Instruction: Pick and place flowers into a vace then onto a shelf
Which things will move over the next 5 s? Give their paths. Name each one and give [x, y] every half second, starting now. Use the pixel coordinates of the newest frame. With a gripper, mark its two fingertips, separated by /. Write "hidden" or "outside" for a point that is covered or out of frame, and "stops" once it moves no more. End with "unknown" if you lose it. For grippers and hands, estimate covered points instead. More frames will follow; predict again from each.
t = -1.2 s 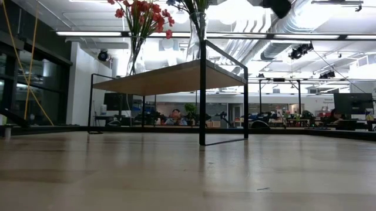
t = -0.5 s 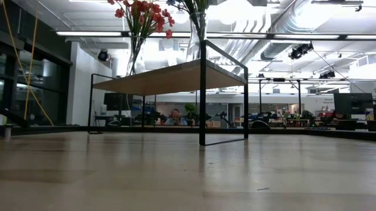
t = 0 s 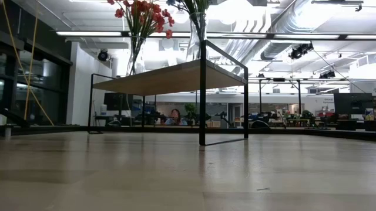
robot's right gripper: outside outside outside outside outside outside outside outside [315, 3]/[313, 7] [304, 23]/[302, 26] [302, 25]/[299, 28]

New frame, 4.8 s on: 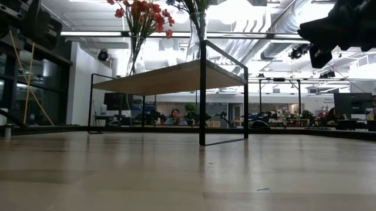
robot's left gripper: outside [61, 21]/outside [74, 30]/outside [82, 37]/[43, 10] [87, 42]/[56, 19] [86, 40]/[52, 18] stops
robot's right gripper: [301, 26]/[299, 30] [301, 26]/[298, 30] [299, 33]/[297, 36] [297, 35]/[295, 38] [292, 43]/[290, 46] [291, 52]/[290, 54] stops

